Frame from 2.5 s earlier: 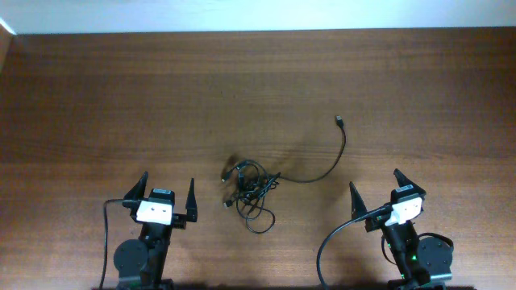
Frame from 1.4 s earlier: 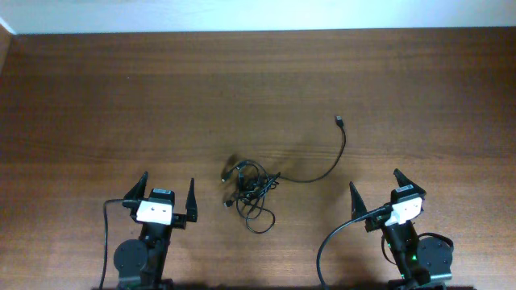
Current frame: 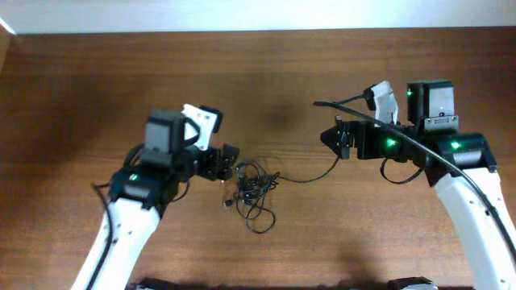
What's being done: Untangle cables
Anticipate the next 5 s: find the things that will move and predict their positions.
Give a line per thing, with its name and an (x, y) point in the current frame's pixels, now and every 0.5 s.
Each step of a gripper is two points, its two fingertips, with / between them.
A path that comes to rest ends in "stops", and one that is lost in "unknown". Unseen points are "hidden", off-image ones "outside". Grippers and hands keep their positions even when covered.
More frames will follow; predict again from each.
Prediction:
tangled black cables: (263, 184) (264, 168) (266, 152) (265, 140) (253, 140) (247, 138) (241, 136) (235, 134) (305, 151) (289, 156) (274, 137)
robot's left gripper: (204, 143)/(236, 153) (268, 170)/(281, 179) (263, 123)/(263, 123) (256, 116)/(257, 116) (243, 115)/(243, 115) (227, 106)/(227, 106) (221, 103)/(222, 103) (220, 114)/(221, 114) (205, 104)/(226, 110) (267, 123)/(276, 132) (275, 134)/(276, 135)
robot's right gripper: (323, 137)/(354, 136) (323, 135)/(354, 134) (321, 106)/(350, 106) (310, 105)/(336, 113) (297, 112)/(323, 117) (277, 111)/(302, 113) (244, 125)/(257, 127) (251, 134)/(251, 134) (315, 147)/(315, 147) (296, 149)/(296, 149) (297, 151)/(297, 151)

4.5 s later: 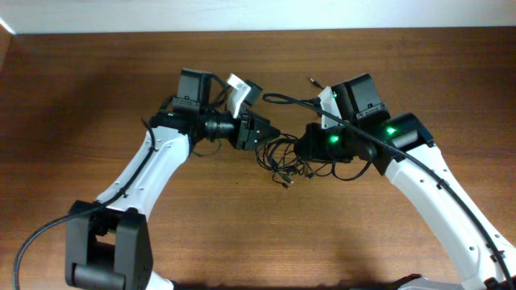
tangled black cables: (289, 156) (274, 137) (262, 126) (261, 142) (273, 137) (271, 136) (264, 137) (259, 143) (271, 156) (274, 153) (266, 137)
robot's left gripper: (267, 123)/(276, 132) (275, 134)/(276, 135) (208, 79)/(208, 79) (231, 108)/(231, 108) (271, 85)/(271, 85) (269, 83)/(269, 83) (244, 76)/(244, 76) (252, 83)/(252, 83) (236, 107)/(245, 104) (271, 151)/(282, 150) (259, 128)/(259, 128)
robot's right gripper: (296, 149)/(296, 149) (297, 151)/(297, 151) (317, 145)/(317, 145) (326, 134)/(349, 141) (290, 119)/(301, 125) (285, 132)/(295, 138) (277, 124)/(287, 127) (267, 128)/(283, 128) (294, 139)/(294, 139) (303, 140)/(303, 140) (340, 134)/(340, 134)

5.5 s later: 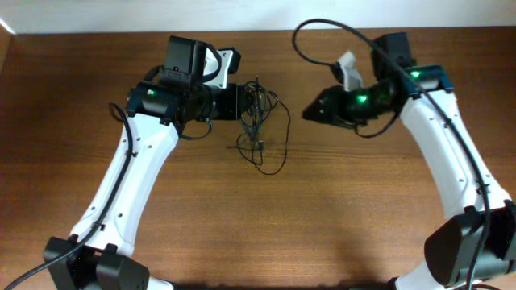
tangled black cables: (259, 122) (260, 122) (268, 128) (279, 133) (325, 125) (300, 133) (298, 132) (291, 140) (288, 139) (286, 137) (277, 130)
robot's left gripper: (249, 103)/(249, 103) (254, 105)/(254, 105) (237, 112)/(237, 112) (239, 118)/(240, 118) (193, 91)/(202, 92) (213, 86)/(228, 91) (218, 90)/(236, 94) (227, 97)/(244, 97) (237, 100)/(255, 101) (273, 133)/(277, 134) (264, 105)/(264, 105)
robot's right gripper: (303, 114)/(315, 117) (259, 108)/(274, 110) (292, 121)/(292, 121) (312, 126)/(312, 126) (340, 110)/(340, 110) (303, 113)/(304, 113) (301, 113)/(302, 113) (289, 120)/(292, 120) (290, 103)/(317, 112) (323, 94)/(350, 106) (311, 99)/(339, 106)

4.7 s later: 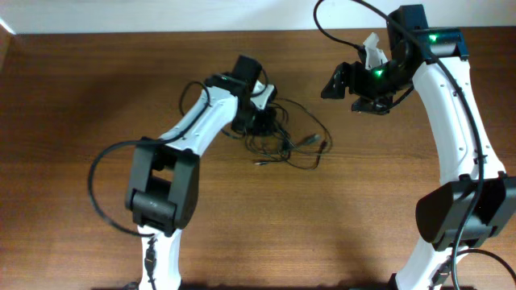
tangled black cables: (285, 137) (272, 126) (259, 115) (246, 105) (260, 103) (206, 125) (287, 125) (291, 117) (286, 111) (272, 105) (256, 99)
robot's left gripper: (271, 134)/(271, 134) (261, 106)/(261, 106) (259, 101)/(259, 101) (259, 80)/(259, 80) (201, 110)/(201, 110) (199, 97)/(199, 97) (203, 103)/(242, 107) (258, 106)/(279, 108) (274, 124)/(274, 124) (250, 89)/(250, 89) (247, 87)/(247, 87)
robot's right gripper: (323, 94)/(351, 106) (295, 98)/(322, 104) (266, 102)/(286, 100) (260, 108)/(277, 114) (320, 108)/(320, 108) (355, 113)/(356, 113) (349, 108)/(361, 110) (349, 111)/(361, 113) (345, 108)/(357, 110) (307, 92)/(318, 93) (274, 91)/(287, 95)

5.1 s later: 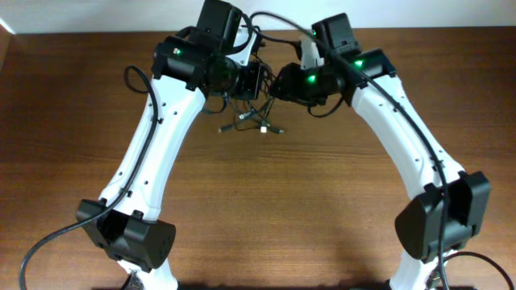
tangled black cables: (253, 98) (214, 102) (209, 103) (288, 103) (292, 115) (289, 128) (290, 146) (294, 155) (296, 155) (293, 133) (295, 119)
robot's left gripper: (257, 87)/(257, 87) (255, 52)/(255, 52) (179, 86)/(179, 86) (275, 86)/(275, 86) (249, 82)/(249, 82) (196, 74)/(202, 75) (191, 68)/(202, 69) (226, 96)/(236, 98) (291, 143)/(307, 145) (286, 101)/(286, 101) (292, 92)/(292, 92)
robot's right gripper: (269, 90)/(282, 94) (279, 89)/(279, 89) (336, 95)/(336, 95) (292, 91)/(310, 94) (308, 100)/(308, 100) (344, 114)/(344, 114) (273, 112)/(306, 108) (353, 82)/(391, 90) (369, 85)/(408, 95) (361, 87)/(398, 96) (296, 86)/(322, 92)

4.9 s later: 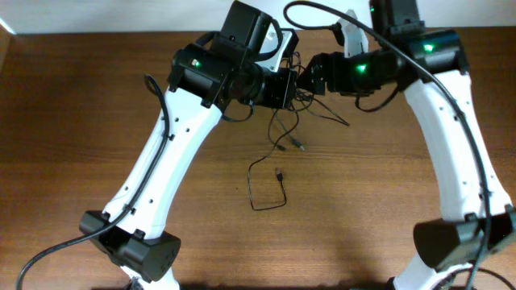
tangled black cables: (290, 115) (315, 134) (326, 140) (328, 141) (312, 129) (293, 118) (282, 114) (267, 111) (255, 110) (260, 118) (266, 127)
robot's left gripper: (293, 93)/(293, 93) (228, 83)/(233, 84) (275, 84)/(282, 86) (319, 121)/(325, 124) (312, 123)/(312, 123) (274, 73)/(274, 73) (271, 70)/(271, 70) (178, 66)/(178, 66) (114, 64)/(114, 64) (158, 46)/(158, 46) (244, 105)/(273, 111)
robot's right gripper: (300, 82)/(328, 85) (343, 86)/(360, 91) (382, 84)/(407, 95) (392, 89)/(420, 100) (373, 91)/(401, 98) (304, 74)/(327, 80) (297, 89)/(297, 90) (400, 71)/(400, 71) (469, 94)/(469, 94) (382, 90)/(382, 90) (315, 95)/(340, 102)

